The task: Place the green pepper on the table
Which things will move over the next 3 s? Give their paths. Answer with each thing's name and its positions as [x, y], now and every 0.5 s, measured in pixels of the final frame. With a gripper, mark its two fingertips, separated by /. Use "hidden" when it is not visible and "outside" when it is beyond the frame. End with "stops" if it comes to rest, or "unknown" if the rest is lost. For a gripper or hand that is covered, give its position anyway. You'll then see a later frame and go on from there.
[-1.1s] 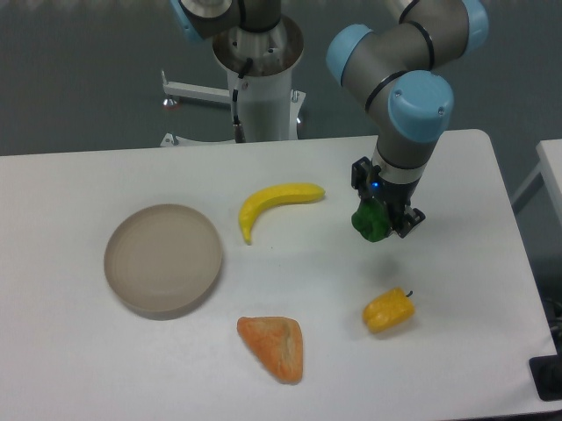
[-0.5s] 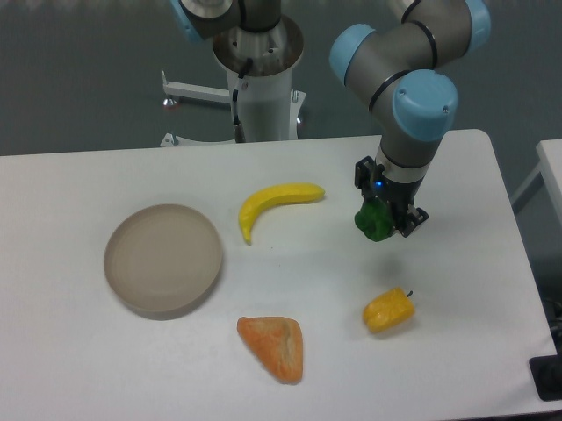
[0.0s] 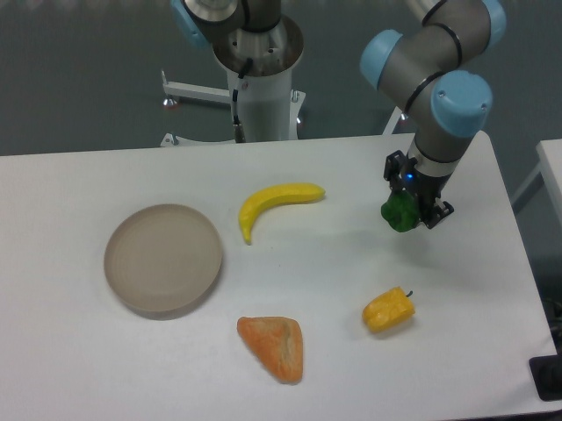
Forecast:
gripper: [412, 217]/[404, 208] [411, 217]/[403, 207] [411, 222]/[385, 189] [415, 223]/[385, 186] [386, 246]/[354, 209] [380, 246]/[350, 209] [382, 238]/[353, 201]

